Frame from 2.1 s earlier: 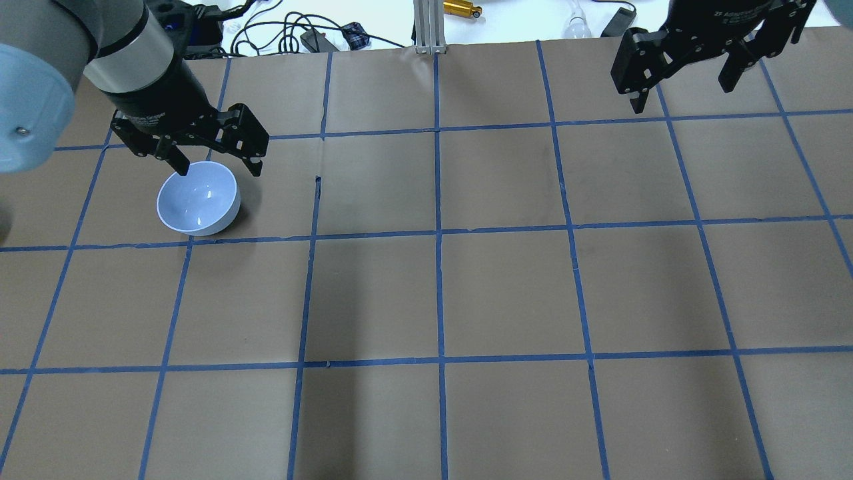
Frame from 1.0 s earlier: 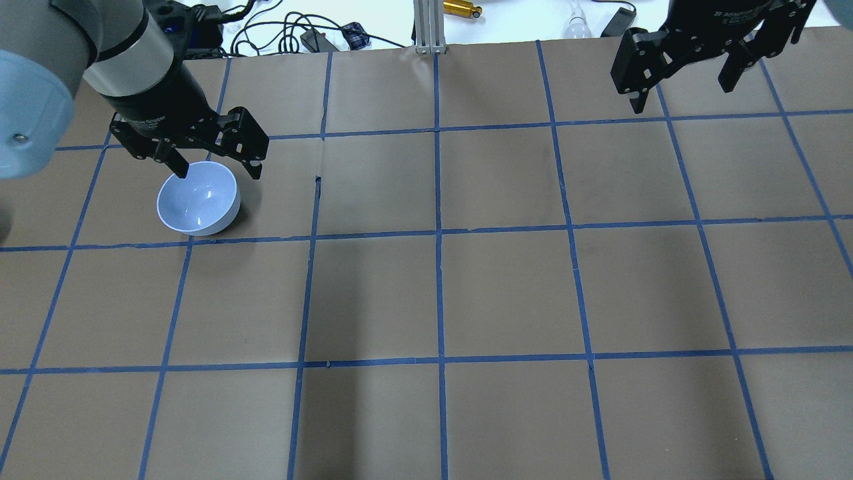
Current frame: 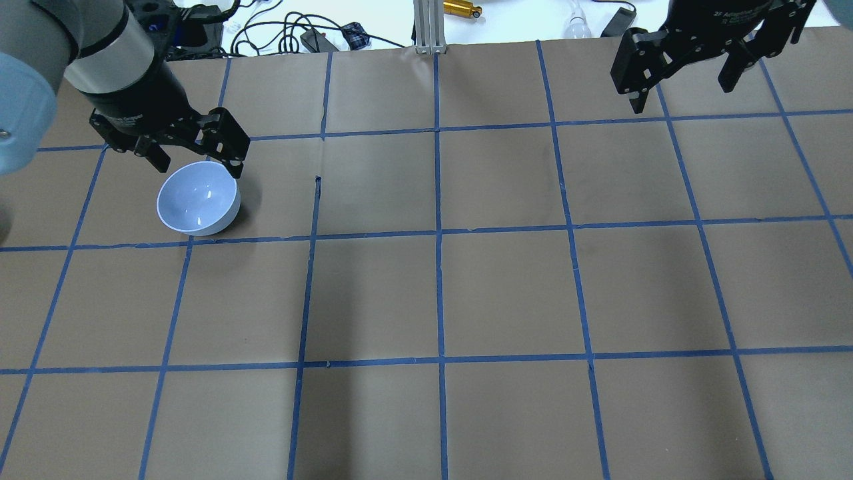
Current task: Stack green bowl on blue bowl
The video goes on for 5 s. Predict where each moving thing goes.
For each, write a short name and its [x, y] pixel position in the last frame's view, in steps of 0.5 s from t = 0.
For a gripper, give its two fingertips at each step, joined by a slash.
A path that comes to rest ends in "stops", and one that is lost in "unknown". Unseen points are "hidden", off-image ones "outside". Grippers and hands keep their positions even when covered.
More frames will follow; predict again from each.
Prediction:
left gripper: [163, 169]/[236, 176] [92, 163]/[156, 182] [20, 171]/[71, 197] outside outside outside outside outside outside outside outside

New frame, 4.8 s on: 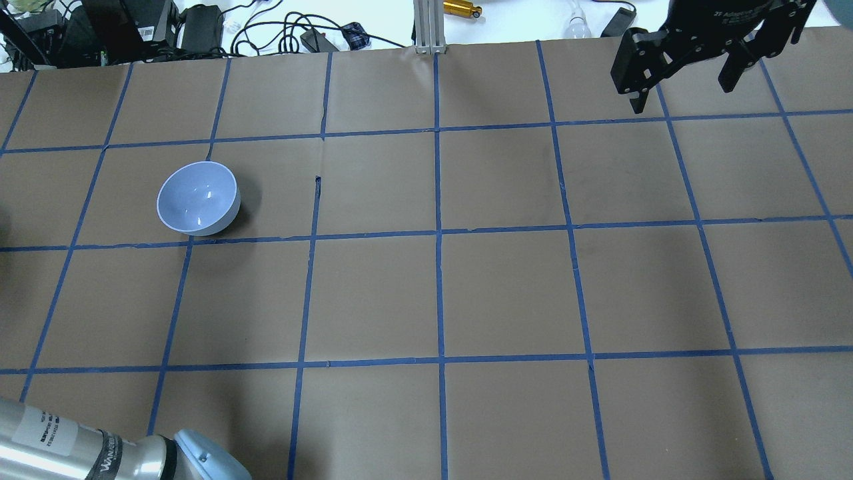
green bowl: hidden hidden hidden hidden hidden hidden hidden hidden [29, 138] [100, 134] [150, 155]
left gripper: outside outside outside outside outside outside outside outside [43, 139]/[56, 161] [93, 147]/[106, 169] [153, 167]/[166, 189]

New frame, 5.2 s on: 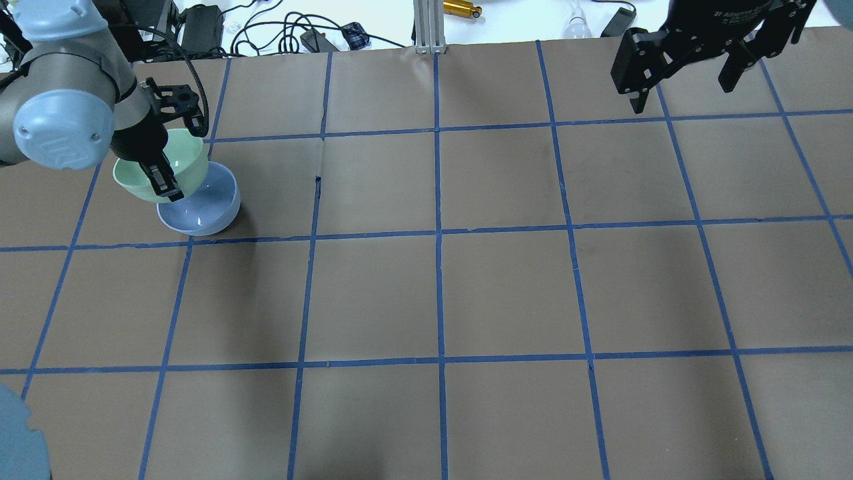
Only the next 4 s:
green bowl: [160, 165] [176, 185] [192, 195] stops
left gripper: [164, 177]/[177, 199] [176, 197]/[189, 218] [184, 202]/[197, 224] [174, 184]/[198, 215] [149, 169]/[201, 193] [162, 176]/[233, 183] [182, 181]/[256, 185] [189, 182]/[265, 185] [189, 183]/[267, 184]

